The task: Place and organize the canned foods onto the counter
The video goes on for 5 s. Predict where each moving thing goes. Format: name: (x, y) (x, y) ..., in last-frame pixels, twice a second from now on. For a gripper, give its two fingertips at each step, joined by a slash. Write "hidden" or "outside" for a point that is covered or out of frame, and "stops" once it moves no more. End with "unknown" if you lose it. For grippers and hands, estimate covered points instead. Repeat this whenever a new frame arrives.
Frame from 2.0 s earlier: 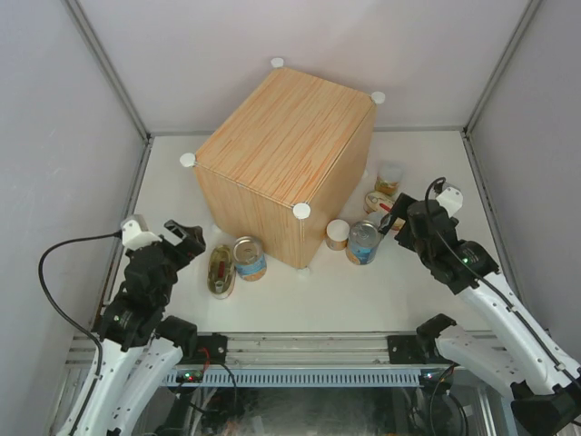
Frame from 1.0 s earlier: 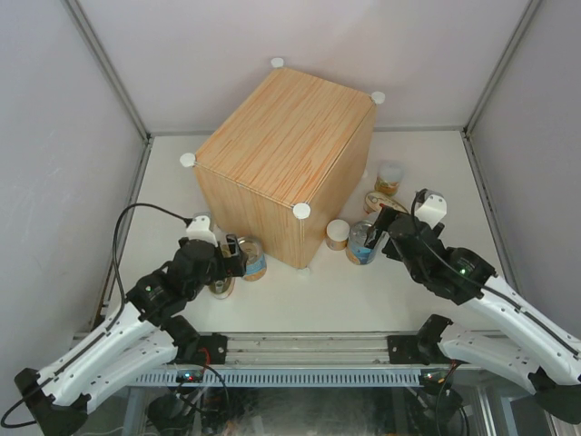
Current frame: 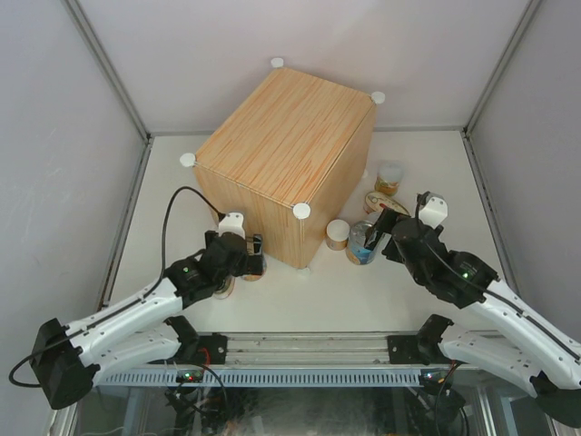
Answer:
blue soup can: (249, 258) (249, 258) (248, 258) (242, 259) (231, 261) (218, 246) (210, 219) (205, 184) (201, 150) (220, 136) (228, 132)
gold oval tin: (221, 272) (220, 272) (219, 272) (214, 272) (206, 273) stops
robot's left gripper: (229, 253)/(260, 256) (231, 250)/(262, 252) (233, 249)/(262, 251) (221, 255)/(251, 256) (212, 255)/(242, 256) (194, 236)/(227, 235) (177, 226)/(212, 226) (156, 178)/(197, 179) (174, 127)/(219, 129) (196, 114)/(235, 114) (205, 116)/(241, 116)

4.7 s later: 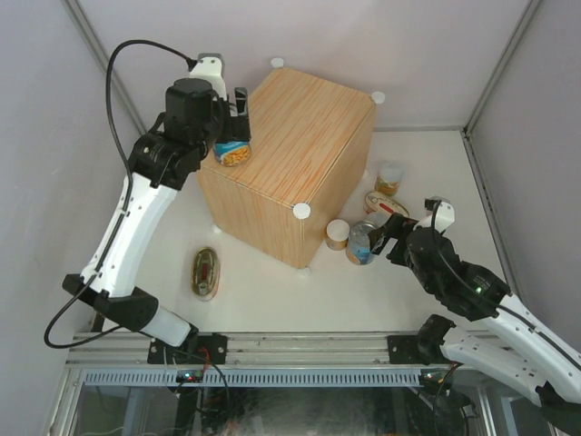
blue soup can: (229, 135) (228, 129) (233, 126) (236, 125) (237, 124) (237, 124) (237, 124) (237, 124) (237, 124) (238, 122) (238, 117)
robot's left gripper: (208, 118)/(244, 118) (204, 112)/(239, 111) (214, 109)/(249, 109) (217, 108)/(252, 107) (217, 98)/(254, 96) (200, 88)/(239, 83) (176, 116)/(195, 113) (216, 137)/(216, 137) (231, 140)/(232, 140) (239, 138)/(239, 138) (251, 136)/(252, 136)
robot's right gripper: (370, 233)/(398, 240) (367, 232)/(396, 238) (367, 230)/(396, 236) (366, 228)/(396, 233) (366, 228)/(395, 233) (365, 228)/(395, 233) (368, 226)/(398, 231) (368, 225)/(398, 231) (370, 225)/(400, 232) (370, 225)/(400, 233) (370, 220)/(400, 228)

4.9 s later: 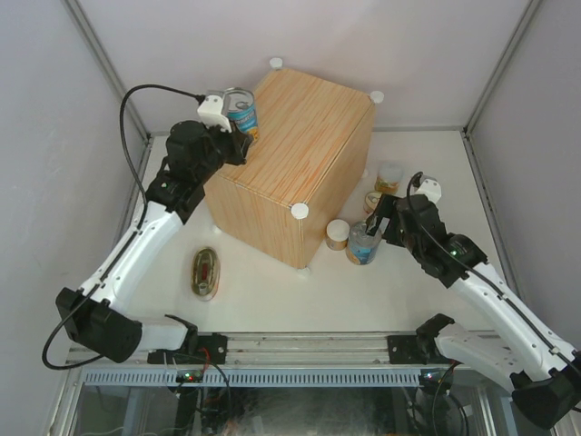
blue soup can: (239, 118) (231, 109) (228, 105) (228, 105) (228, 105) (230, 103) (244, 93) (266, 80) (273, 74) stops
robot's left gripper: (250, 136)/(250, 136) (237, 128)/(260, 133) (220, 126)/(246, 132) (201, 117)/(235, 124) (211, 119)/(242, 129) (216, 101)/(245, 113) (231, 92)/(257, 102) (258, 76)/(282, 86) (262, 70)/(287, 79) (261, 66)/(289, 74) (251, 64)/(281, 72)
robot's right gripper: (369, 220)/(399, 229) (370, 216)/(400, 225) (365, 217)/(394, 225) (363, 217)/(392, 225) (361, 212)/(390, 220) (361, 210)/(390, 217) (365, 207)/(394, 215) (367, 207)/(396, 214) (366, 210)/(395, 217) stops

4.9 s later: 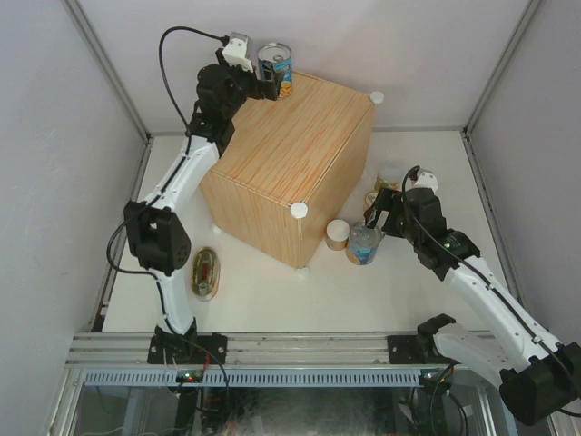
robot's left gripper: (253, 64)/(283, 72) (235, 82)/(267, 90) (217, 121)/(251, 130) (217, 137)/(250, 146) (220, 139)/(253, 149) (222, 141)/(256, 151) (226, 143)/(259, 153) (225, 144)/(259, 154) (225, 144)/(259, 154) (223, 154)/(257, 164) (213, 156)/(248, 166)
robot's right gripper: (367, 213)/(396, 220) (362, 217)/(391, 224) (352, 229)/(381, 234) (350, 226)/(381, 230) (350, 231)/(383, 234) (355, 231)/(389, 234) (350, 231)/(384, 233) (349, 236)/(383, 238) (354, 234)/(378, 236) (353, 241)/(381, 242) (354, 239)/(383, 237)

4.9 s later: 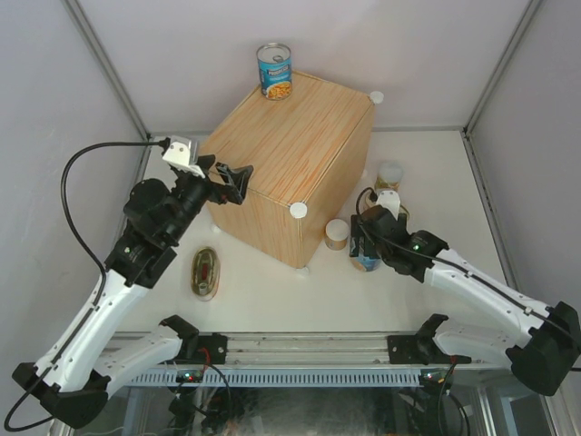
blue soup can: (368, 249) (360, 220) (353, 190) (329, 173) (292, 166) (284, 165) (283, 163) (281, 163) (279, 163) (280, 162) (282, 156)
robot's left gripper: (216, 157)/(250, 166) (207, 159)/(242, 168) (208, 162)/(243, 171) (216, 165)/(250, 175) (227, 162)/(259, 176) (230, 159)/(262, 174) (231, 159)/(263, 175) (236, 160)/(268, 176) (241, 159)/(272, 175) (246, 158)/(275, 174) (257, 160)/(285, 176)
robot's right gripper: (355, 244)/(384, 242) (351, 215)/(384, 213) (355, 187)/(391, 181) (313, 173)/(349, 162) (278, 165)/(313, 152) (267, 164)/(302, 151) (268, 157)/(303, 146) (266, 150)/(301, 141) (260, 147)/(300, 138) (262, 150)/(302, 141) (283, 135)/(324, 130)

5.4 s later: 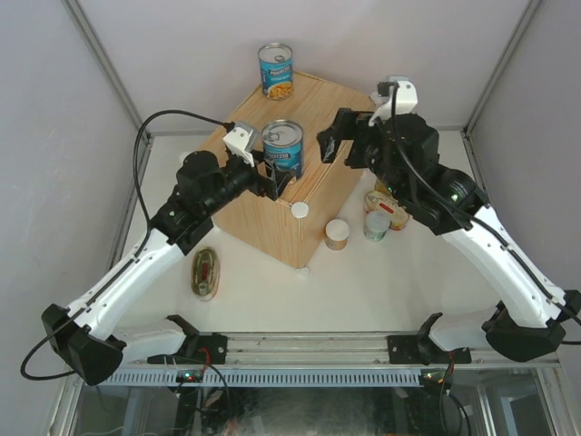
blue soup can: (283, 152) (297, 136) (318, 114) (330, 96) (338, 84) stops
robot's left gripper: (269, 156)/(294, 171) (283, 142)/(308, 155) (304, 120)/(328, 133) (319, 101)/(343, 112) (322, 90)/(347, 98) (318, 81)/(348, 91) (309, 91)/(340, 102) (303, 113)/(334, 129) (283, 132)/(314, 152) (278, 134)/(310, 153) (277, 133)/(310, 151)
robot's right gripper: (321, 134)/(361, 134) (353, 130)/(390, 134) (371, 159)/(407, 163) (394, 178)/(429, 184) (399, 191)/(436, 198) (399, 191)/(437, 198) (401, 191)/(438, 200) (395, 197)/(430, 208) (387, 186)/(418, 197) (378, 174)/(408, 183) (381, 168)/(410, 177)

